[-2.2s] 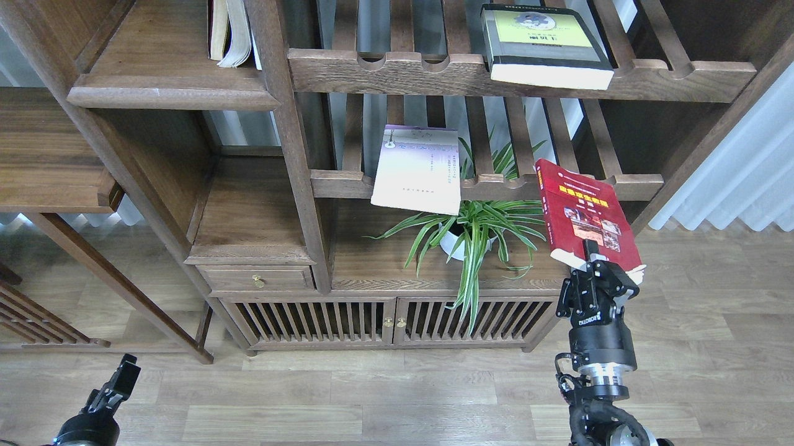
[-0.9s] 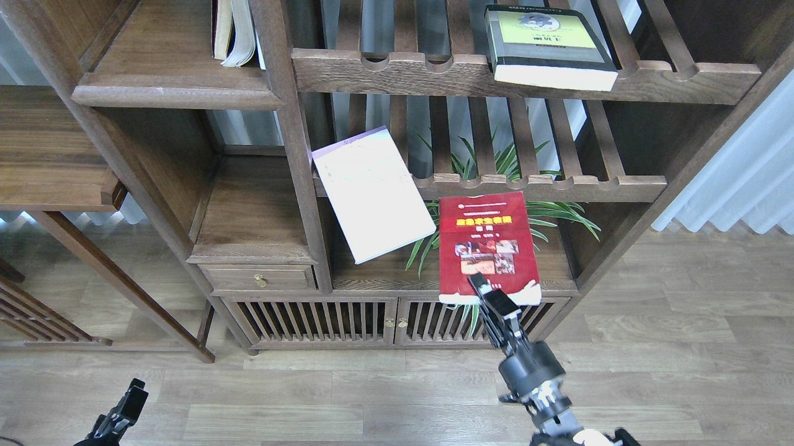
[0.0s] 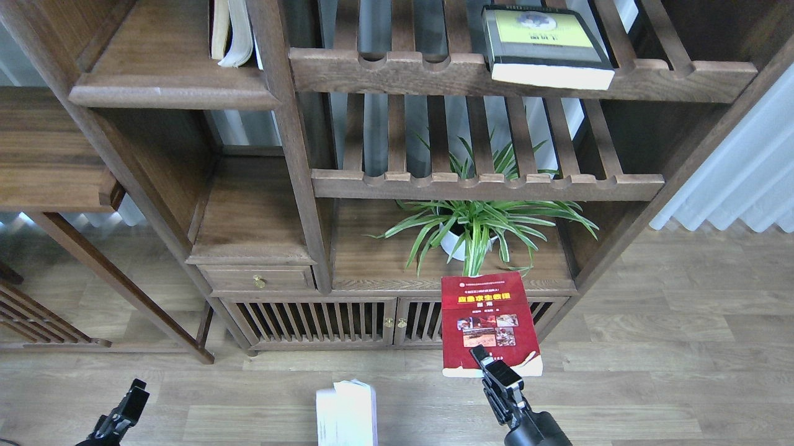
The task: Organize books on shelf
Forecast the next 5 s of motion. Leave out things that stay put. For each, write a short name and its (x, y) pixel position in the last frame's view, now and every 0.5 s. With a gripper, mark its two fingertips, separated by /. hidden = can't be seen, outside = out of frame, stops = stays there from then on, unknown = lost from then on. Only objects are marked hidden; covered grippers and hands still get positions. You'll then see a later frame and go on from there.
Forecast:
red book: (490, 325) (434, 353) (377, 380) (374, 378) (372, 380) (369, 390) (366, 387) (330, 373) (256, 314) (166, 190) (94, 65)
white and lilac book: (346, 418) hidden hidden hidden hidden hidden hidden hidden (376, 387) stops
left gripper: (138, 380)/(144, 388) (170, 366)/(174, 374) (222, 342)/(223, 352) (275, 339)/(276, 349) (331, 351)/(333, 362) (341, 369)/(341, 378) (332, 364)/(333, 374) (297, 348)/(299, 357) (223, 290)/(227, 300) (115, 161)/(120, 171) (15, 29)/(20, 40)
right gripper: (478, 349)/(480, 362) (427, 380)/(431, 391) (375, 411)/(380, 422) (373, 409)/(377, 420) (370, 412)/(375, 423) (364, 421)/(369, 431) (361, 420)/(366, 430) (363, 418)/(366, 429) (380, 401)/(384, 418) (393, 388)/(399, 409) (393, 388)/(399, 409)

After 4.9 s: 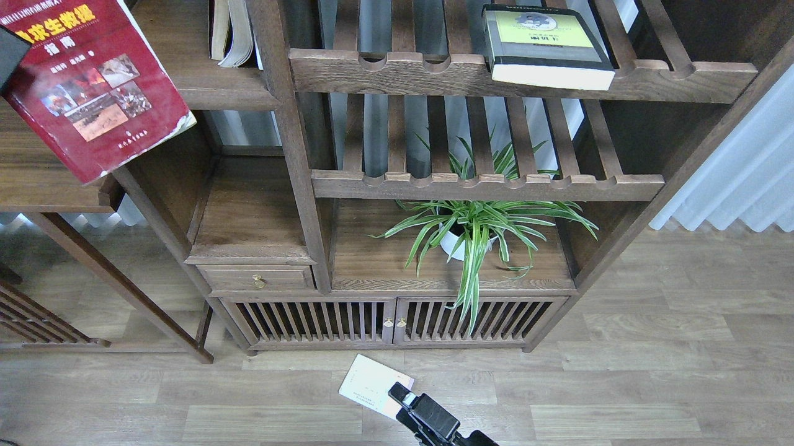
red book: (89, 77) (93, 35) (102, 6) (147, 3) (155, 10) (157, 20) (162, 25) (163, 27) (164, 27) (166, 28) (146, 32)
black and green book: (546, 46) (546, 46) (546, 46) (546, 46) (546, 46) (546, 46) (547, 45) (551, 37) (529, 34) (414, 105) (363, 155)
left gripper: (20, 37)/(25, 48) (10, 20)/(15, 31) outside outside outside outside (127, 4)/(119, 10) outside (136, 5)/(128, 5) (155, 15)/(156, 25) (204, 48)/(208, 65)
right gripper: (393, 388)/(399, 409) (393, 388)/(399, 409) (399, 379)/(404, 400) (415, 353)/(416, 375) (458, 220)/(446, 240) (512, 100)/(497, 129) (526, 58)/(514, 95) (548, 24)/(542, 63) (529, 56)/(527, 89) (436, 158)/(437, 189) (389, 218)/(394, 247)

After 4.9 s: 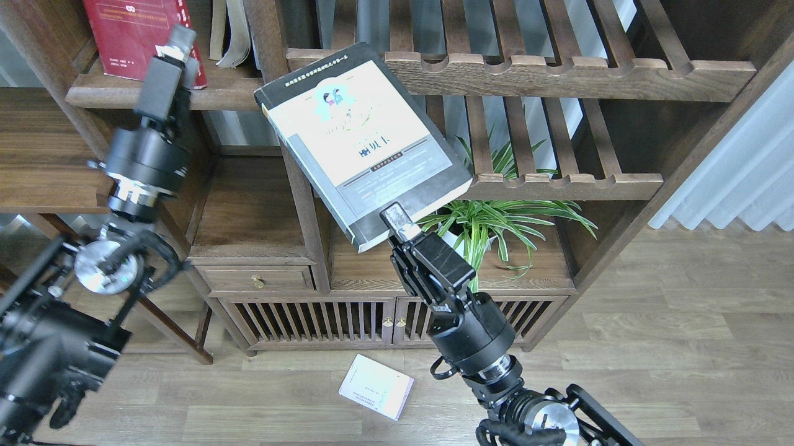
black and green book: (363, 145) (363, 181) (381, 200) (361, 183) (302, 100) (70, 6) hidden hidden (174, 2) (180, 15) (195, 16)
left gripper: (184, 30)/(187, 46) (258, 97)/(261, 115) (326, 156)/(324, 175) (309, 154)/(310, 173) (246, 68)/(249, 86) outside outside outside outside outside outside
right gripper: (391, 209)/(396, 239) (384, 239)/(389, 267) (376, 261)/(382, 288) (370, 268)/(363, 284) (386, 268)/(372, 286) (393, 264)/(377, 284) (393, 264)/(377, 284) (395, 262)/(379, 281) (398, 260)/(383, 278) (411, 249)/(394, 269) (416, 244)/(399, 264)

